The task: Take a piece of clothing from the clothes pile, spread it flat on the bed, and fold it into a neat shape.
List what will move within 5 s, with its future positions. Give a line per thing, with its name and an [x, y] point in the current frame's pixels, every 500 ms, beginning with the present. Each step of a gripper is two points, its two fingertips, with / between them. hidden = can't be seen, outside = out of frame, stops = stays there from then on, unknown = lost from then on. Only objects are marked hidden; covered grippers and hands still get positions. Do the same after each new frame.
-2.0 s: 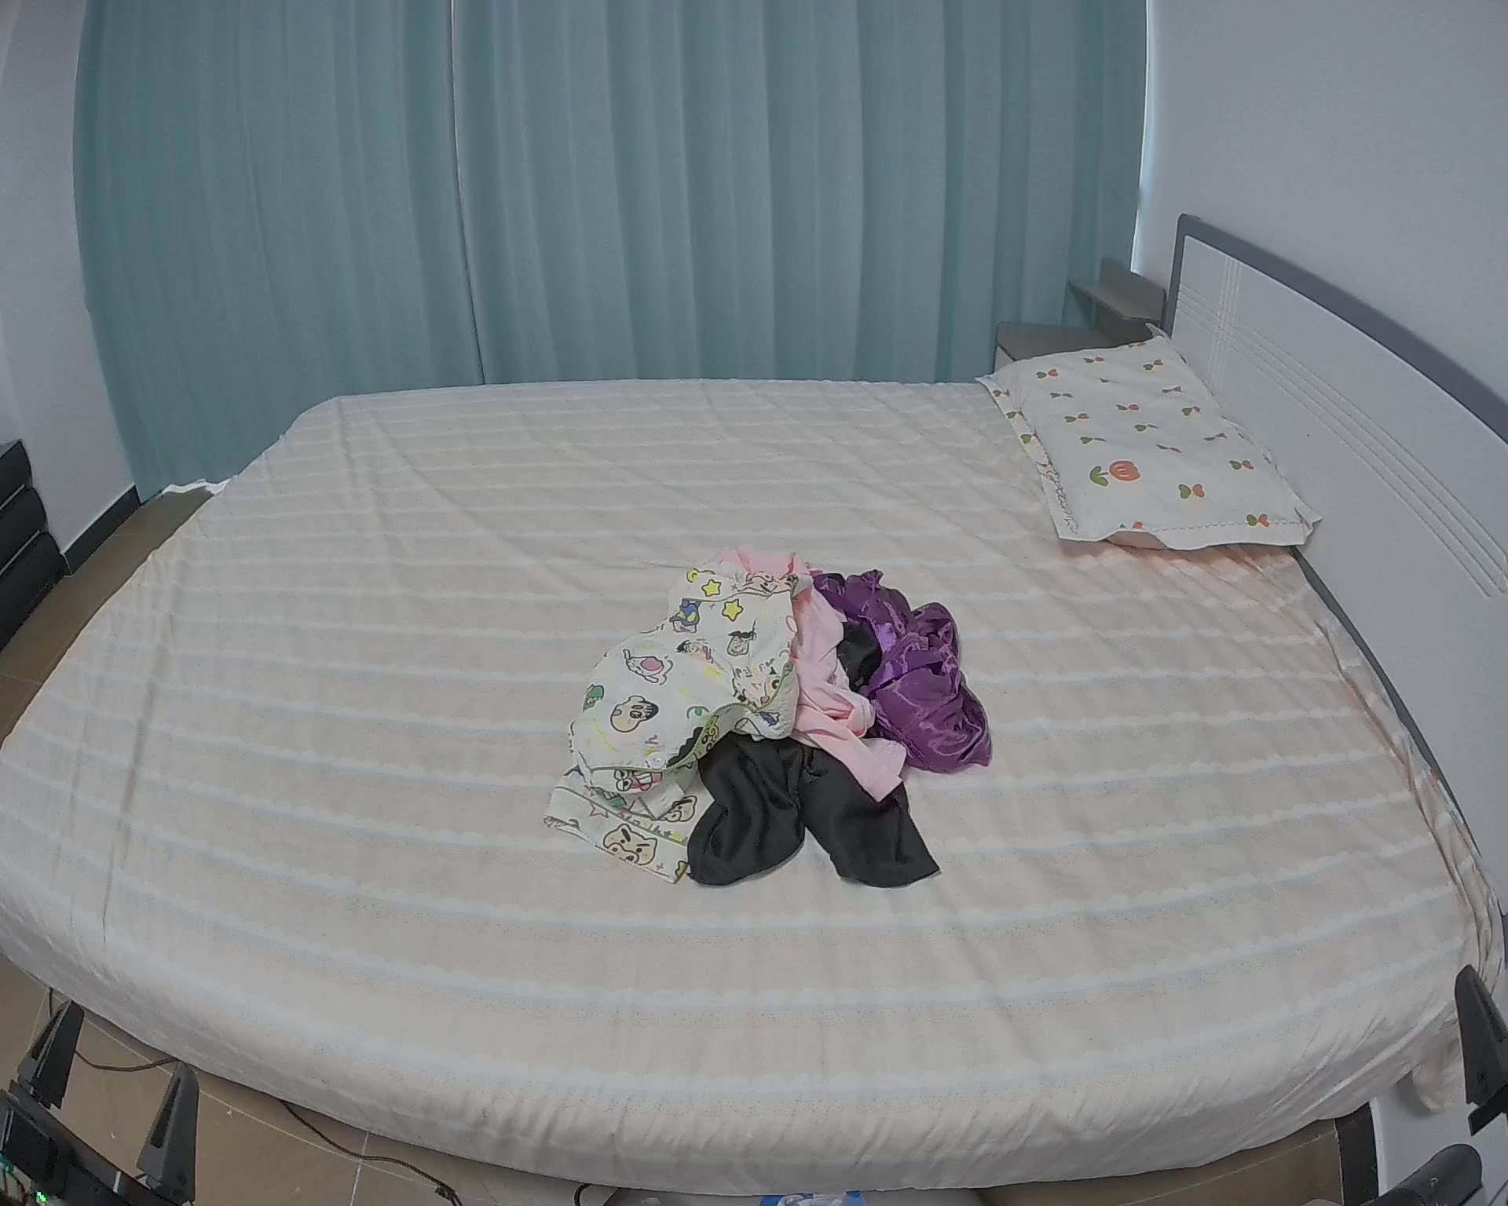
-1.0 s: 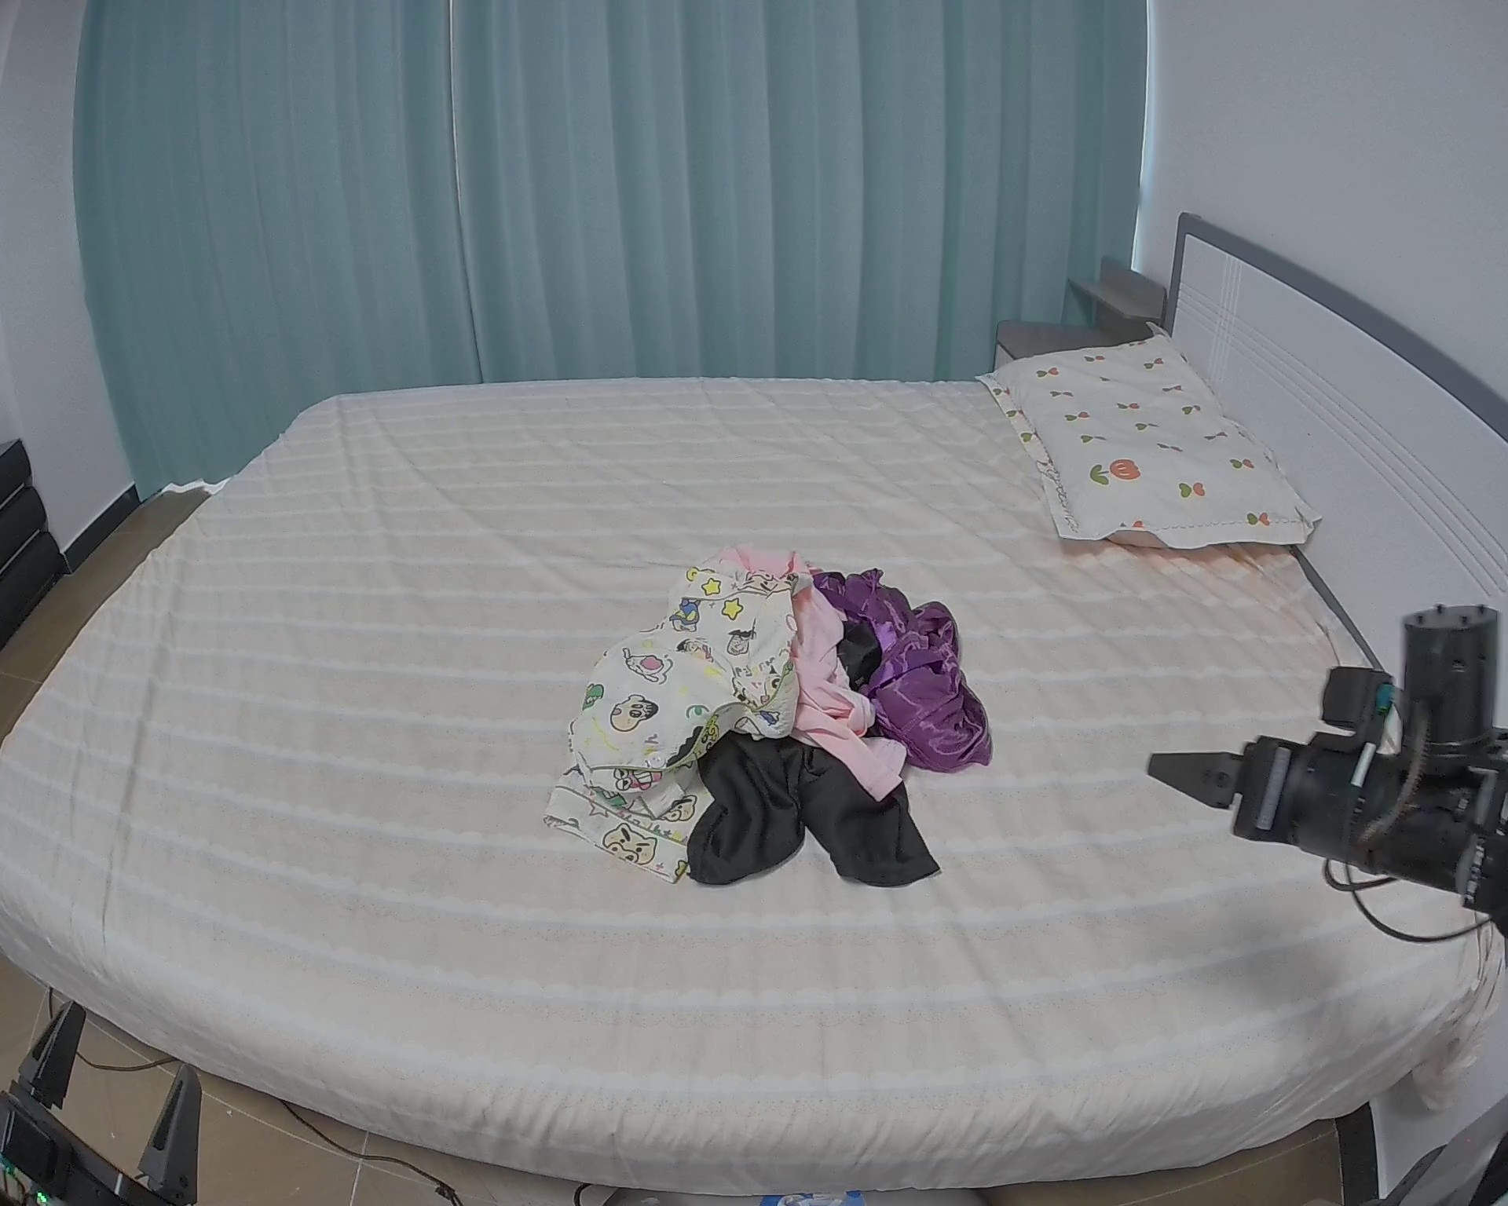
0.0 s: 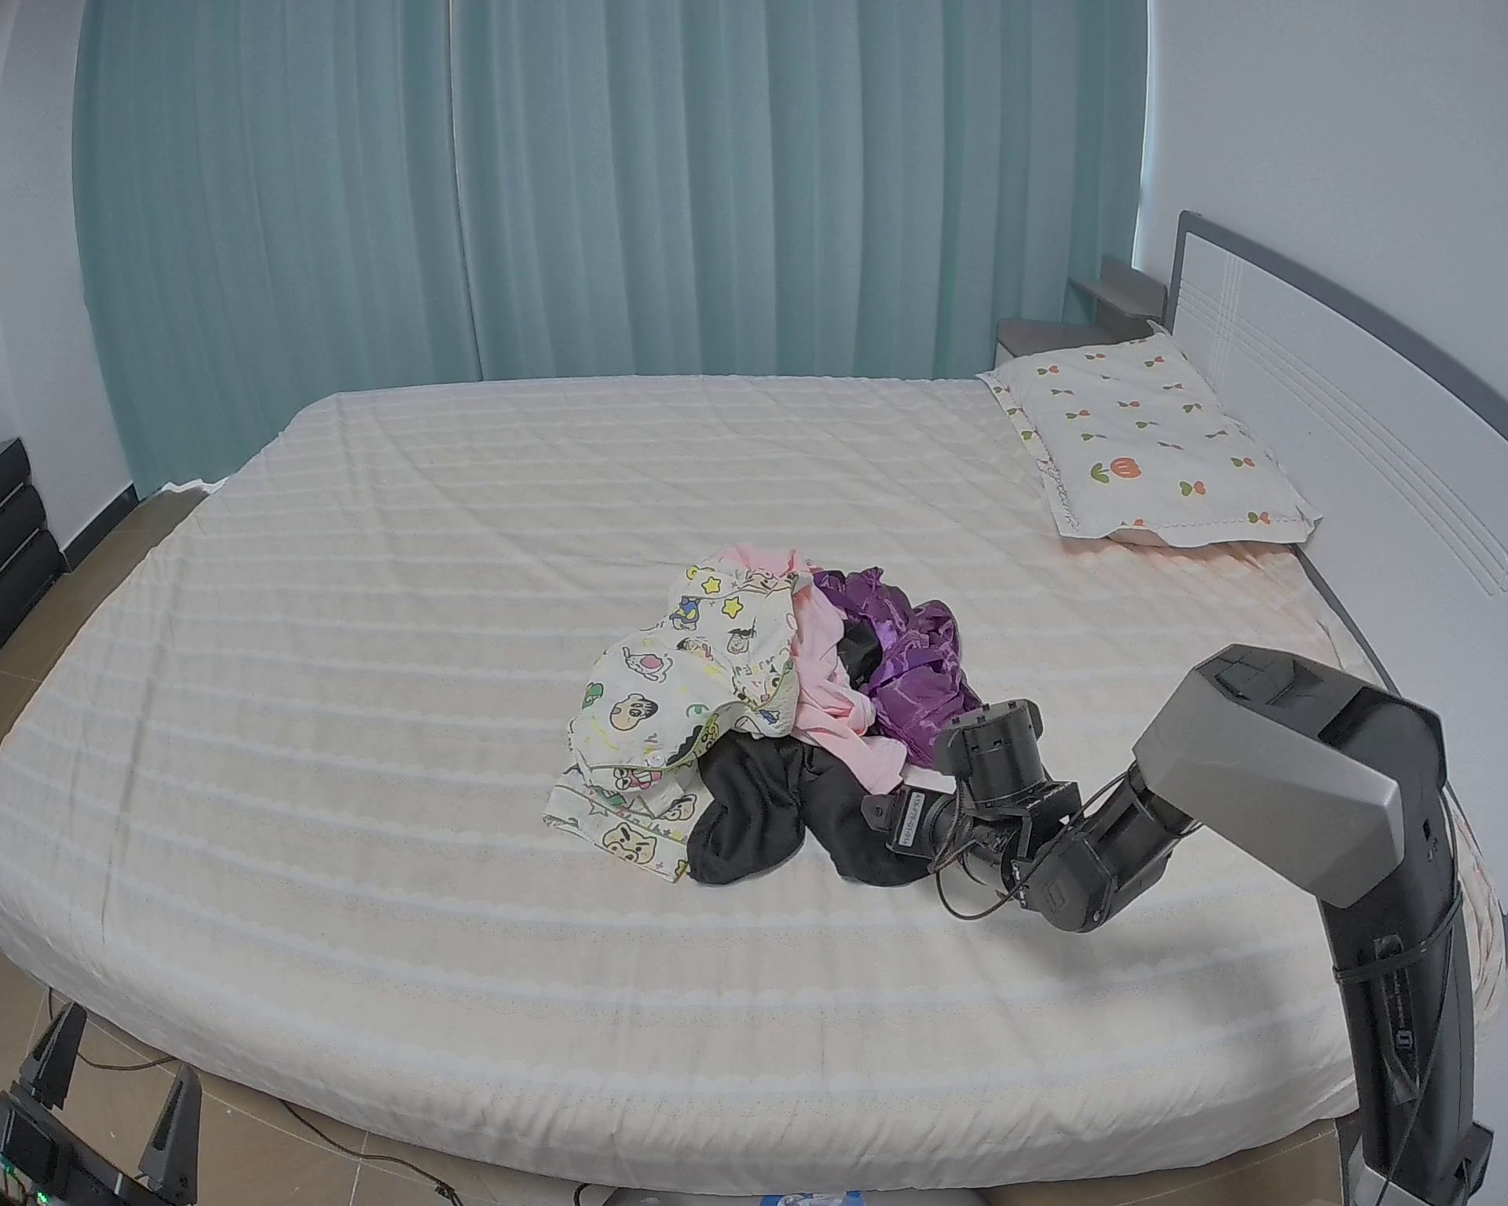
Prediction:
black T-shirt: [808, 782] [808, 782] [810, 782] [816, 783] [825, 784] [832, 784] [838, 784] stops
robot's left gripper: [80, 1007]/[188, 1069] [80, 1007]/[188, 1070] [80, 1007]/[188, 1070] [37, 915]/[128, 978] [184, 800]/[284, 804] [451, 774]/[568, 739] [681, 843]/[783, 799] [700, 864]/[795, 821] [681, 875]/[779, 835] [681, 872]/[778, 833] [726, 855]/[731, 853]
robot's right gripper: [872, 797]/[967, 817] [835, 805]/[917, 817] [890, 820]/[896, 821] [942, 828]/[947, 829] [969, 823]/[974, 825] [988, 815]/[993, 817] [1004, 814]/[1009, 816] [1009, 816]/[1014, 818] [1007, 818]/[1012, 821] [1007, 818]/[1012, 820] [1006, 801]/[1010, 804]

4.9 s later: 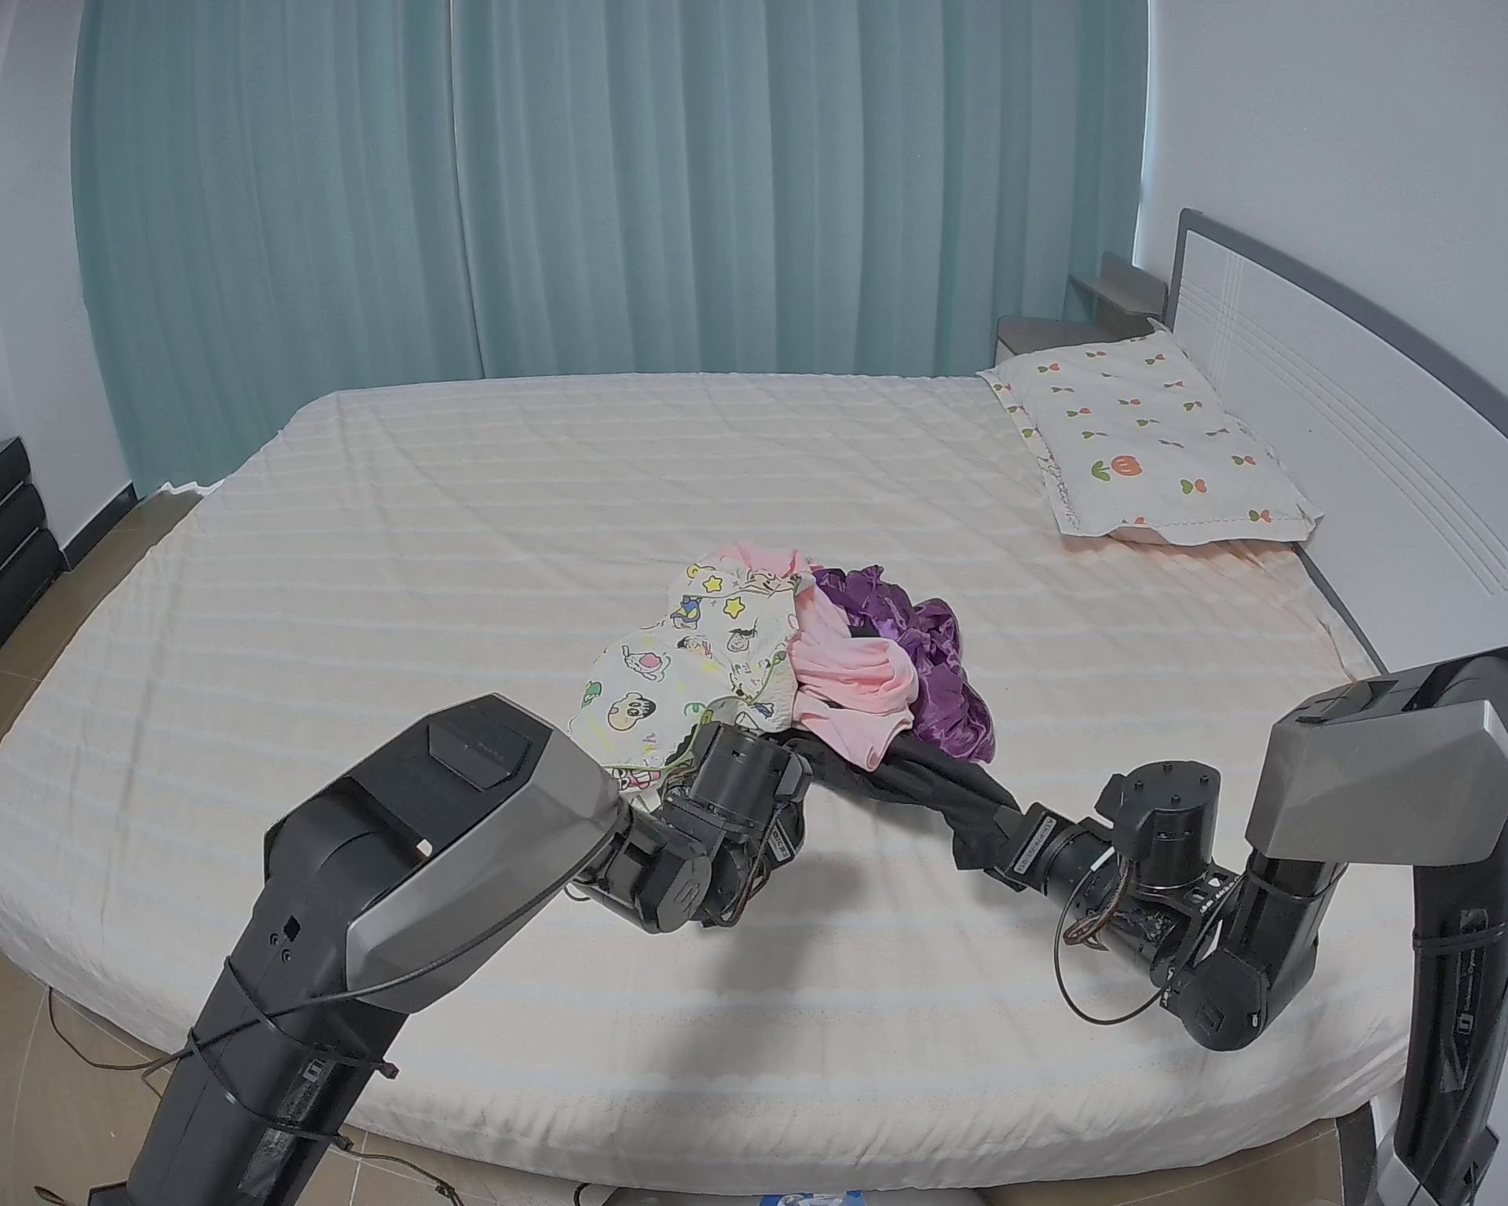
black T-shirt: [844, 782] [853, 769] [862, 757] [865, 753] [858, 764] [852, 775] [841, 776] [822, 760] [804, 744] [785, 721] [780, 723]
white cartoon-print garment: [672, 711] [673, 711] [675, 711] [677, 711] [681, 709] [684, 708] [686, 707] hidden hidden hidden [1096, 707]
pink garment: [829, 660] [826, 661] [822, 663] [819, 661] [818, 653] [816, 645] [859, 647] [968, 663] [1078, 679] [1136, 700] [1188, 690]
robot's left gripper: [730, 852]/[736, 849] [714, 792]/[719, 789] [623, 661]/[628, 655] [584, 659]/[588, 652] [520, 565]/[523, 557] [520, 632]/[523, 624] [482, 601]/[484, 593] [435, 551]/[437, 542] [381, 521]/[382, 513] [351, 504]/[352, 495] [341, 499]/[343, 491]
robot's right gripper: [1006, 804]/[1011, 807] [1032, 729]/[1037, 732] [1095, 567]/[1098, 571] [1116, 507]/[1119, 511] [1164, 435]/[1166, 440] [1095, 527]/[1097, 532] [1093, 509]/[1096, 513] [1114, 447]/[1117, 451] [1110, 401]/[1112, 406] [1093, 370]/[1095, 375] [1091, 368]/[1093, 374]

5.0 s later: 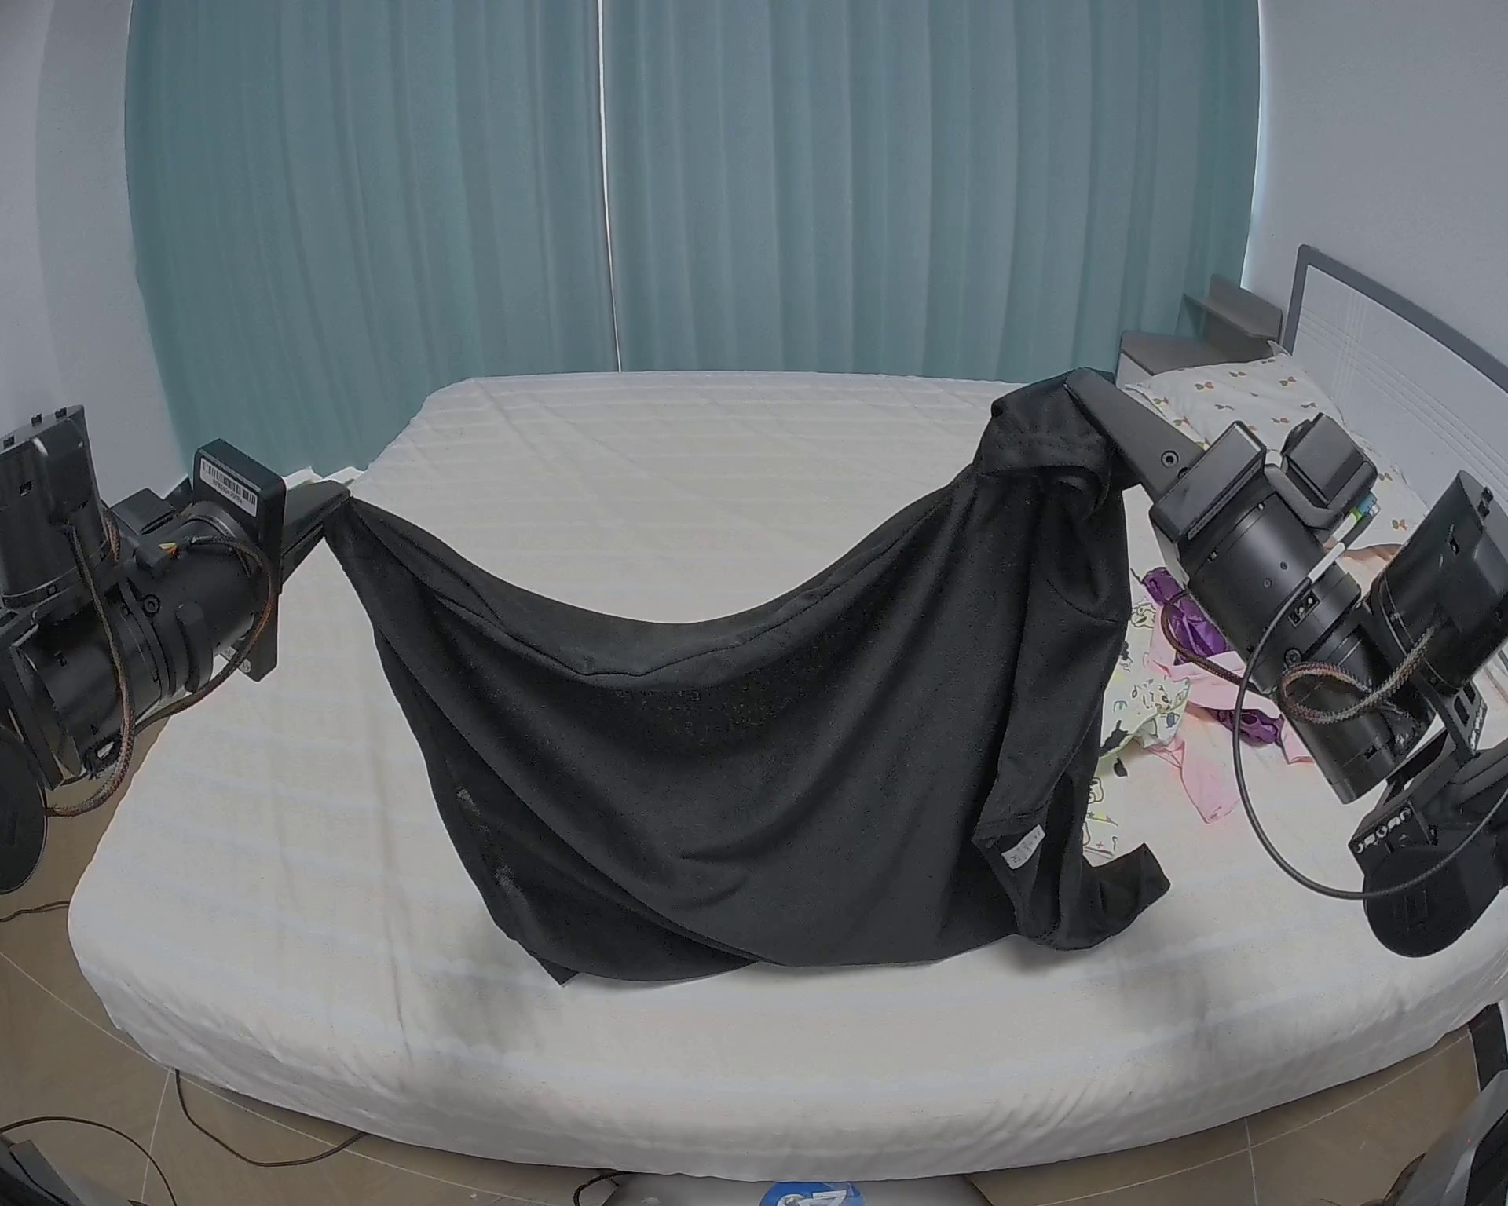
black T-shirt: [780, 723] [785, 721] [808, 751] [821, 745] [826, 714] [832, 723] [838, 792] [844, 862] [839, 897] [829, 890] [844, 904]
white cartoon-print garment: [1096, 707] [1157, 702] [1175, 695] hidden hidden hidden hidden [1185, 692] stops
pink garment: [1188, 690] [1228, 671] [1238, 666] [1244, 651] [1249, 628] [1250, 621] [1248, 638] [1247, 655] stops
robot's left gripper: [341, 499]/[343, 491] [339, 500]/[340, 492] [386, 580]/[388, 571] [345, 562]/[346, 553] [318, 440]/[319, 430] [441, 506]/[443, 498] [519, 537]/[522, 530] [543, 627]/[582, 541] [530, 644]/[574, 552] [517, 623]/[566, 534] [553, 669]/[595, 572]
robot's right gripper: [1091, 368]/[1093, 374] [1124, 382]/[1126, 387] [1175, 477]/[1177, 482] [1306, 399]/[1305, 406] [1316, 179]/[1316, 187] [1152, 310]/[1155, 315] [1092, 446]/[1095, 450] [1050, 536]/[1082, 565] [1033, 590]/[1095, 640] [1045, 579]/[1105, 630] [1037, 671]/[1103, 713]

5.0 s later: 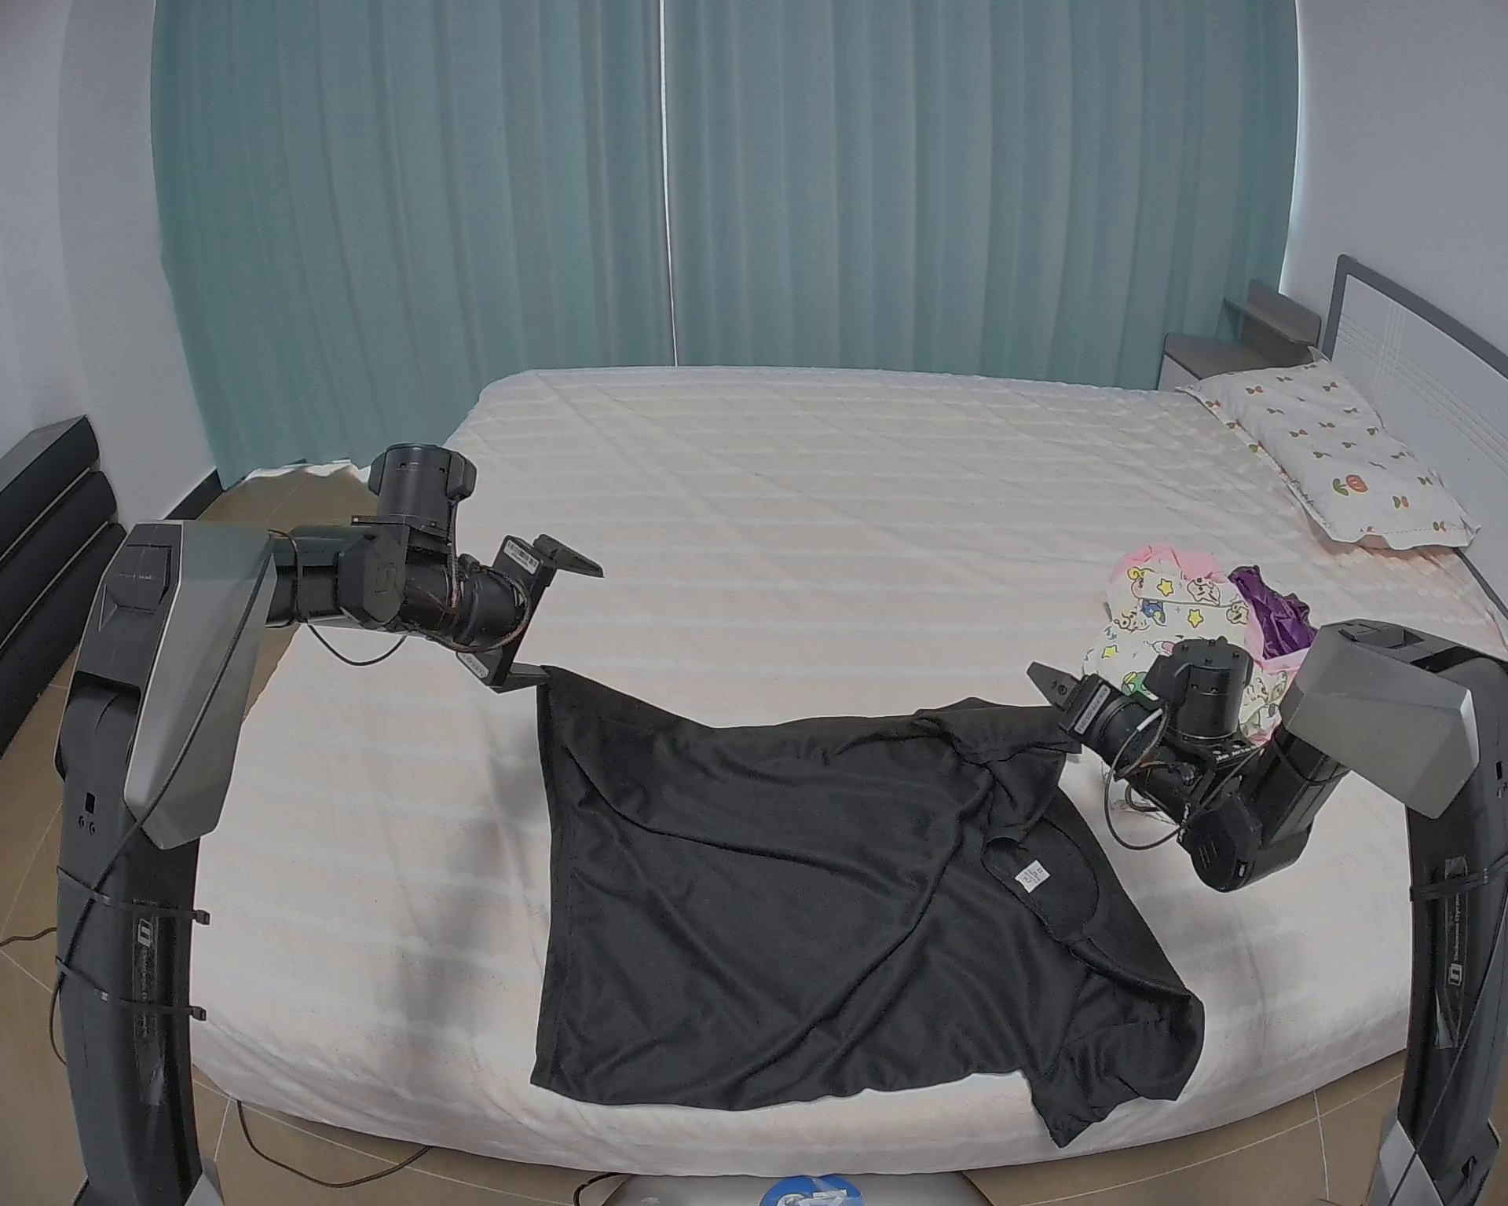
robot's left gripper: [553, 669]/[595, 572] [498, 655]/[529, 556] [472, 677]/[510, 584] [459, 719]/[499, 622] [475, 767]/[504, 663] [489, 816]/[514, 711] [490, 827]/[515, 723] [491, 831]/[516, 727] [493, 833]/[519, 729] stops
robot's right gripper: [1037, 671]/[1103, 713] [1039, 728]/[1111, 762] [1037, 770]/[1117, 791] [1021, 763]/[1103, 783] [1028, 702]/[1096, 757] [1108, 710]/[1165, 773] [1172, 704]/[1217, 770] [1298, 638]/[1333, 704] [1200, 700]/[1253, 756] [1131, 761]/[1192, 808] [1174, 765]/[1177, 768]

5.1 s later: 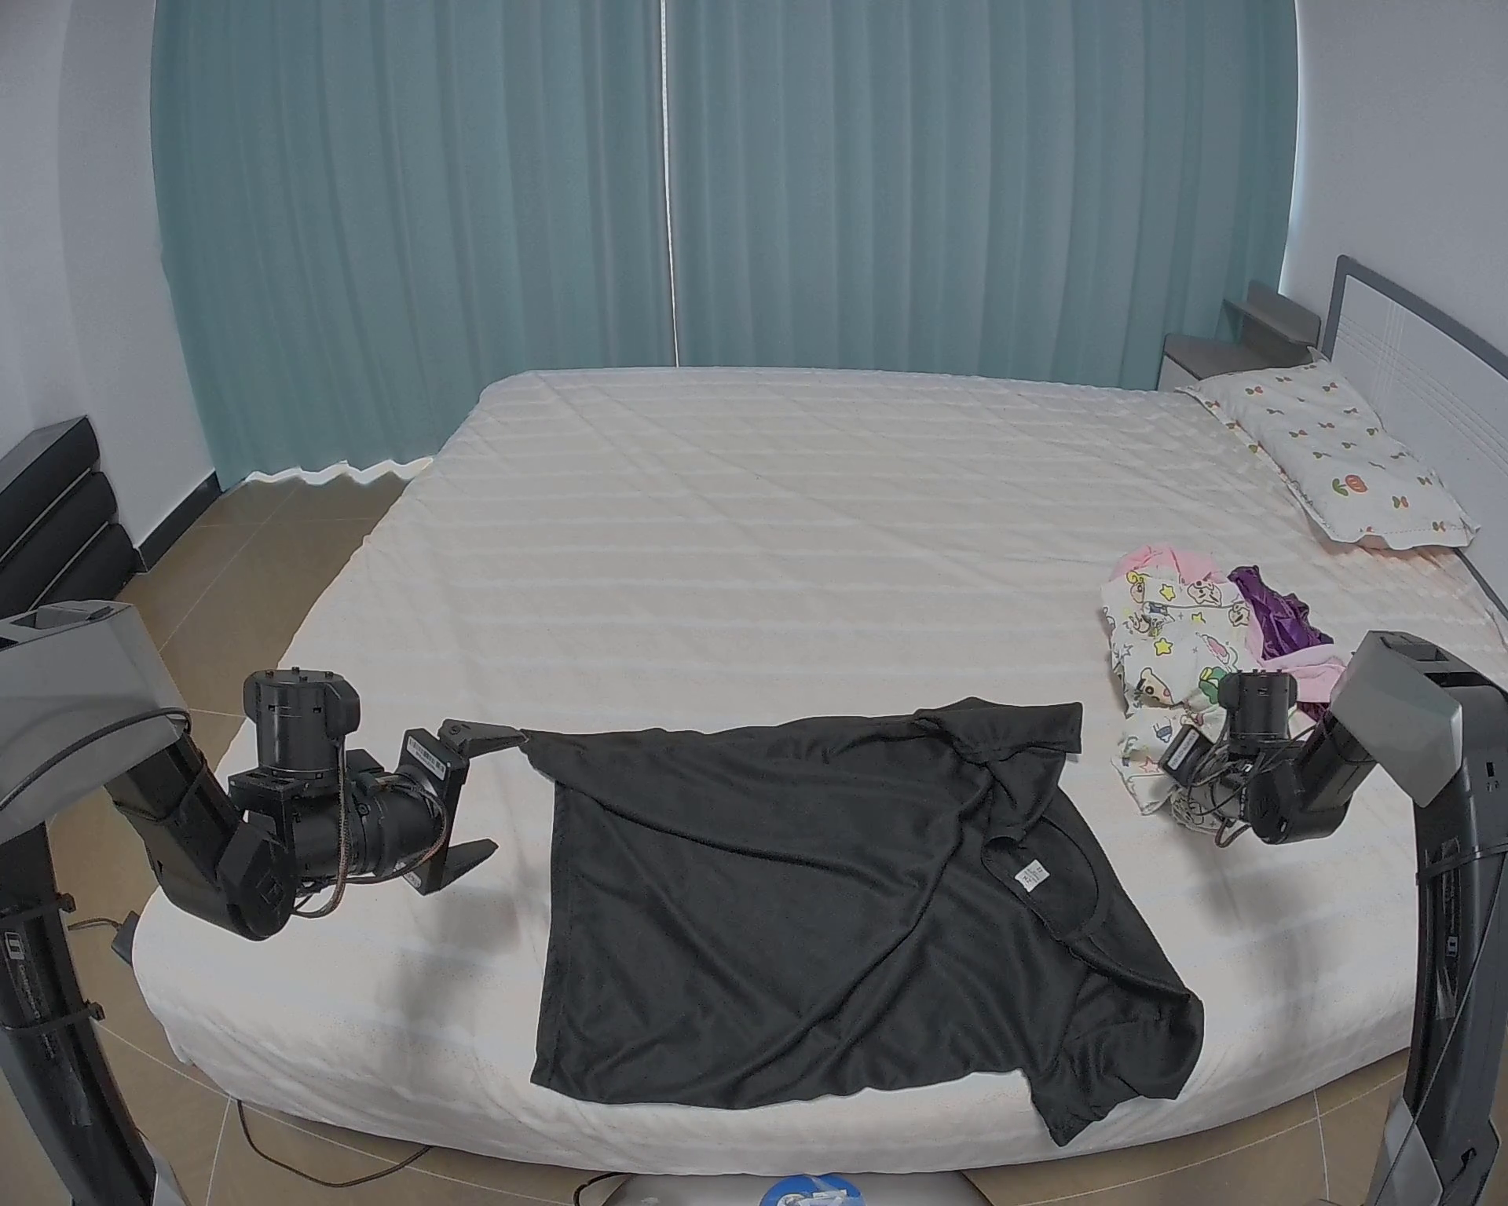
white cartoon-print garment: [1192, 690] [1230, 692] [1243, 703] [1235, 718] stops
robot's left gripper: [496, 842]/[523, 739] [496, 841]/[523, 738] [496, 842]/[523, 739] [505, 849]/[534, 745] [518, 858]/[551, 755] [521, 863]/[554, 760] [521, 864]/[554, 761] [521, 863]/[553, 761] [521, 865]/[554, 763] [535, 904]/[593, 822] [543, 934]/[629, 883]
robot's right gripper: [1192, 757]/[1195, 760] [1338, 721]/[1340, 724] [1376, 722]/[1400, 756] [1345, 721]/[1387, 777] [1176, 746]/[1232, 794] [1060, 792]/[1133, 820] [1070, 825]/[1104, 832] [1117, 813]/[1122, 814] [1134, 796]/[1174, 812] [1119, 773]/[1188, 807] [1130, 778]/[1200, 812]

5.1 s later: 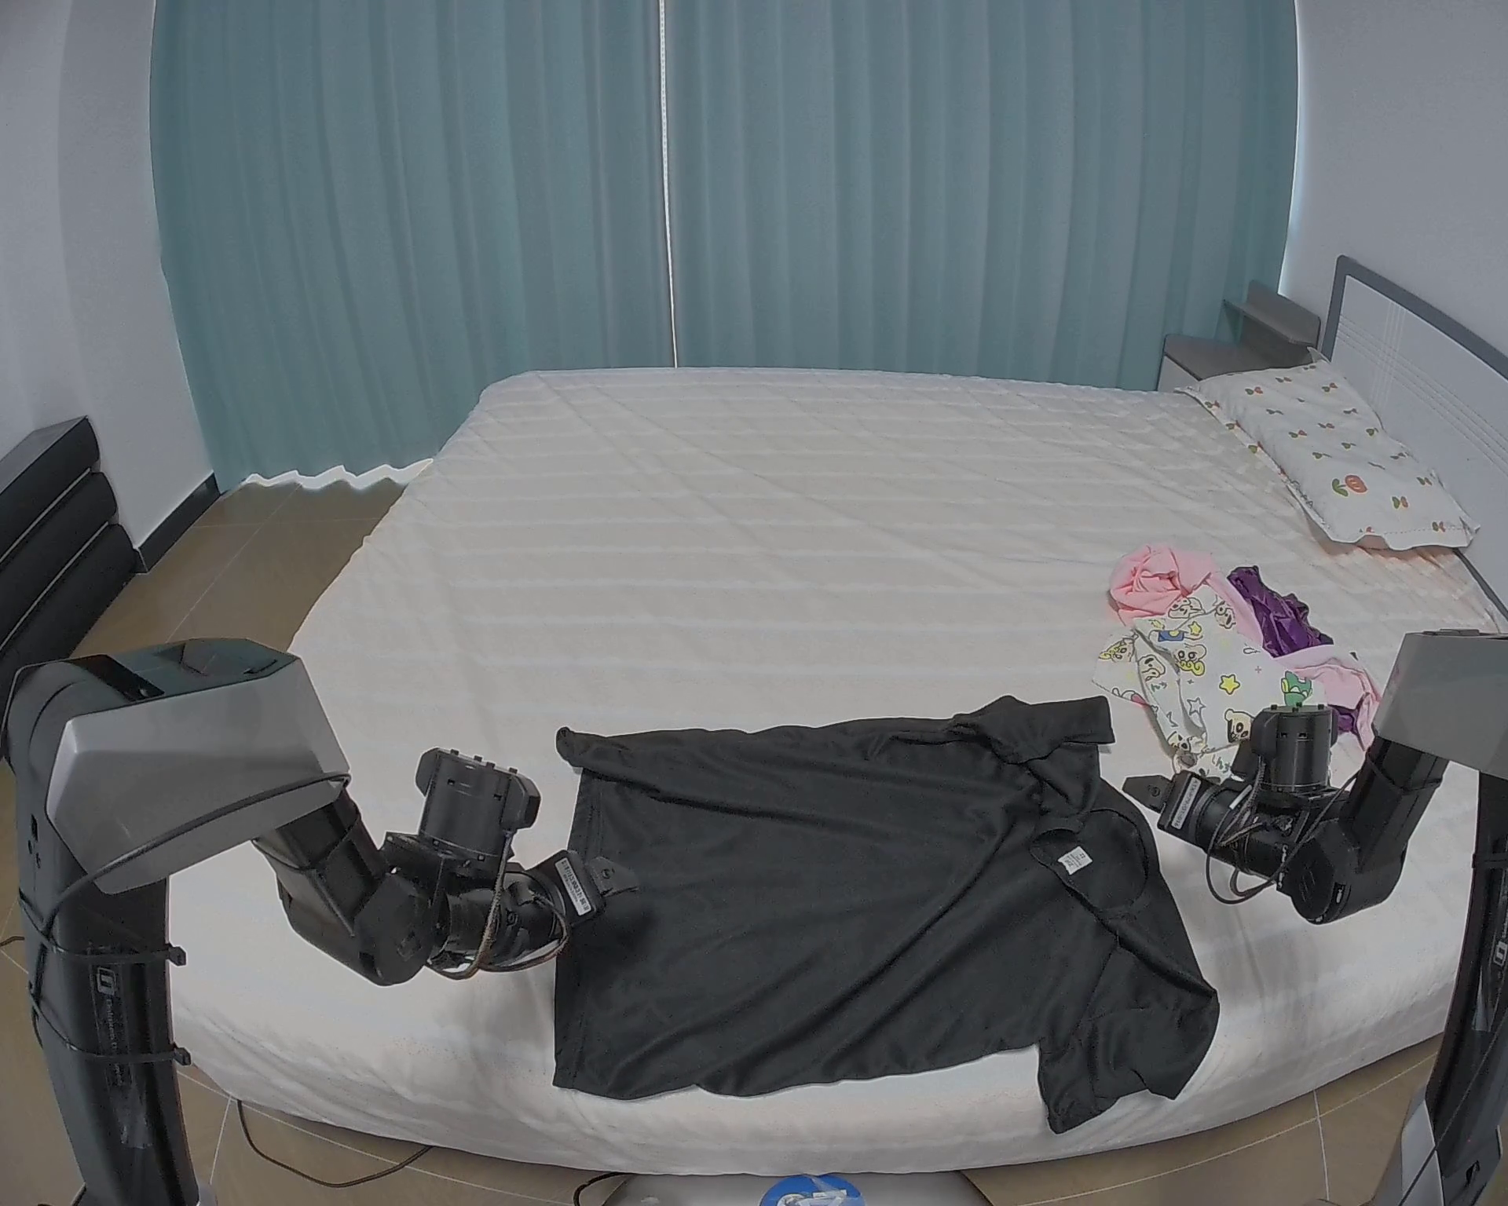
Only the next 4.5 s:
black T-shirt: [874, 902] [874, 902] [860, 901] [826, 898] [792, 895] stops
robot's left gripper: [547, 925]/[635, 878] [551, 919]/[634, 893] [578, 925]/[584, 923] [486, 867]/[491, 865] [416, 815]/[420, 813] [394, 865]/[470, 815] [418, 879]/[476, 800] [416, 886]/[473, 807] [415, 893]/[474, 814] [416, 897]/[474, 819]
robot's right gripper: [1132, 780]/[1201, 815] [1134, 779]/[1203, 814] [1138, 777]/[1205, 816] [1142, 787]/[1209, 826] [1121, 800]/[1189, 838] [980, 788]/[1066, 814] [893, 808]/[988, 826] [925, 826]/[961, 833] [997, 800]/[1002, 802] [1064, 762]/[1069, 764]

